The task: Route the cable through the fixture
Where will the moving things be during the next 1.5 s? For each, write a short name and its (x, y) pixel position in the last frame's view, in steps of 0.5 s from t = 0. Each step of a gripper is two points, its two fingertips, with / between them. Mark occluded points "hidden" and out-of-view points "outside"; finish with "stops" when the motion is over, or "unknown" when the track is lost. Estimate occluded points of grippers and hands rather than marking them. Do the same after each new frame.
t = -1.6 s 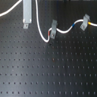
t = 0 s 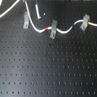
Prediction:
white cable with colored bands: (45, 29) (46, 26) (46, 25) (47, 25)
robot gripper: (23, 1)/(25, 1) (20, 3)/(22, 3) (19, 3)/(21, 3) (19, 5)/(21, 5)

